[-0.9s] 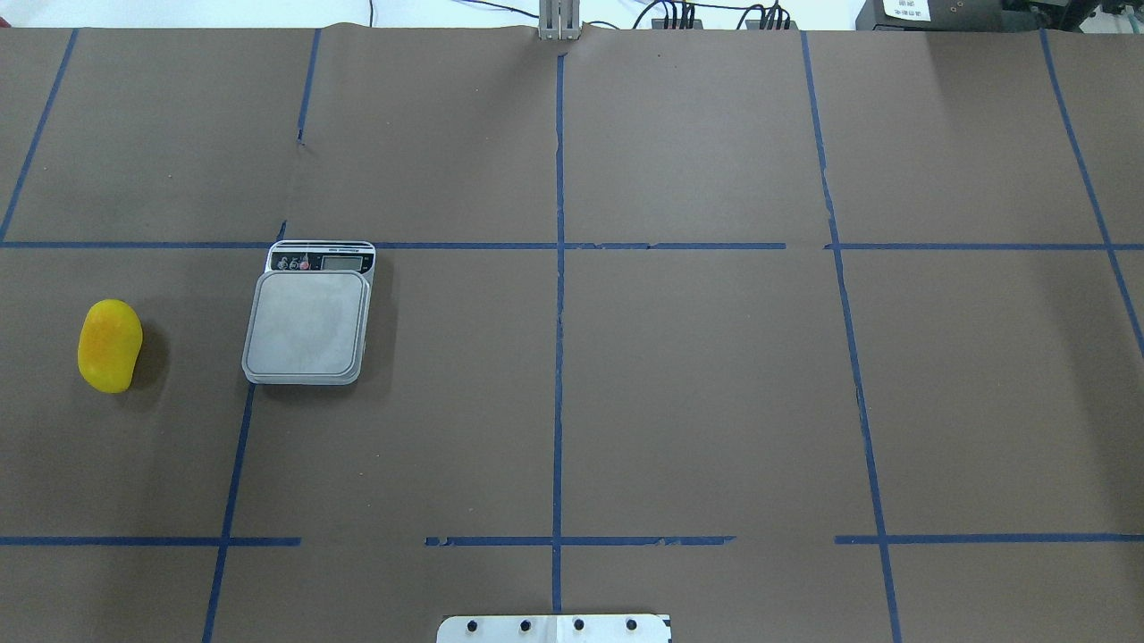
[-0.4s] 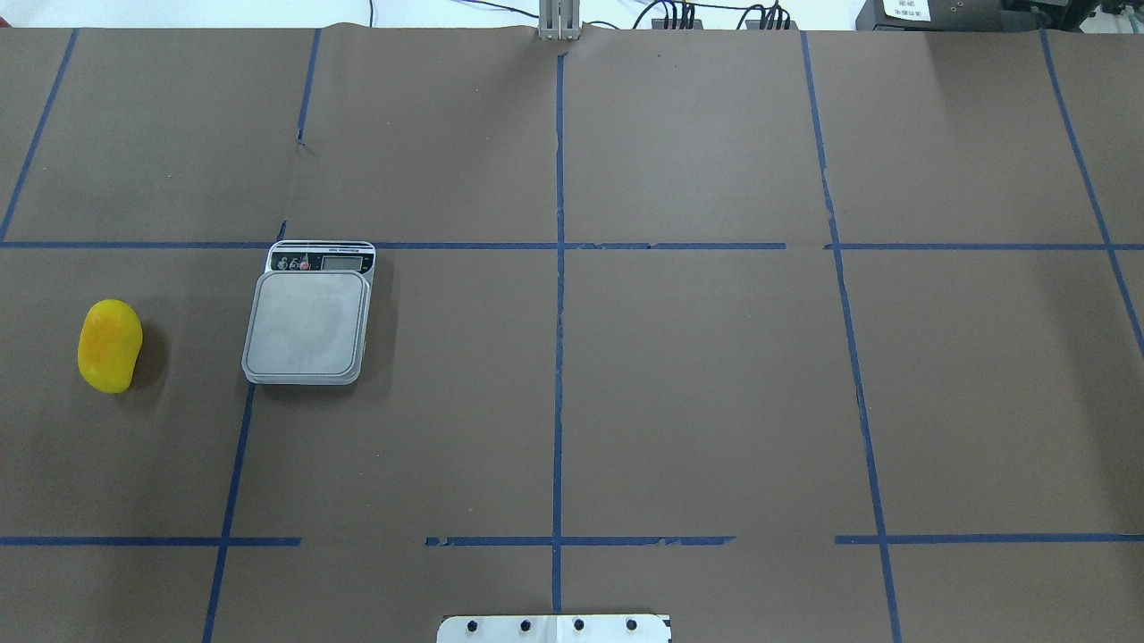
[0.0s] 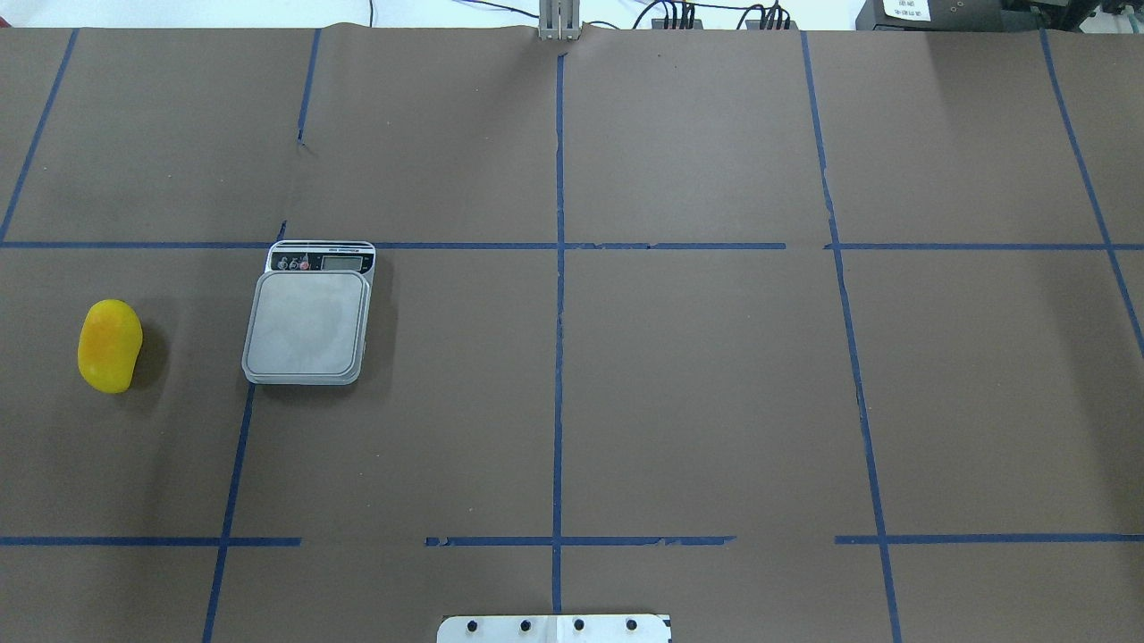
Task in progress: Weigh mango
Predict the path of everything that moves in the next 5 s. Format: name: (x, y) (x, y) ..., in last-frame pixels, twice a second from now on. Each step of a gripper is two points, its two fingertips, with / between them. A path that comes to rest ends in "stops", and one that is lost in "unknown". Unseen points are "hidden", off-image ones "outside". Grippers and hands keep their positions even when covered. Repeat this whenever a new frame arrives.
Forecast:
yellow mango: (109, 345) (109, 345) (109, 345) (109, 345) (109, 345) (109, 345) (104, 346) (88, 350) (136, 308) (233, 280) (285, 305)
black robot gripper: outside outside outside (122, 295)/(44, 296) (138, 325)/(64, 327) (141, 339)/(74, 338) (134, 344)/(70, 341) (118, 350)/(55, 346) (167, 305)/(103, 300) (265, 275)/(202, 270) (314, 301)/(254, 296)

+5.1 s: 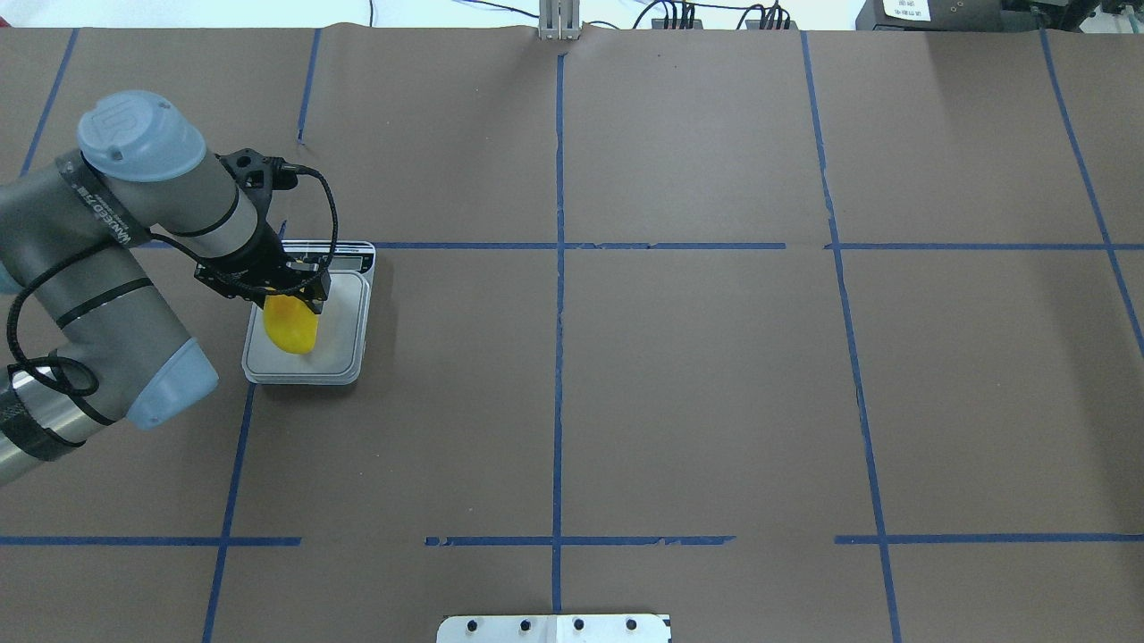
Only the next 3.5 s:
black robot gripper: (320, 305)/(261, 300) (326, 296)/(252, 295) (192, 220)/(125, 217) (57, 145)/(0, 139) outside outside outside outside

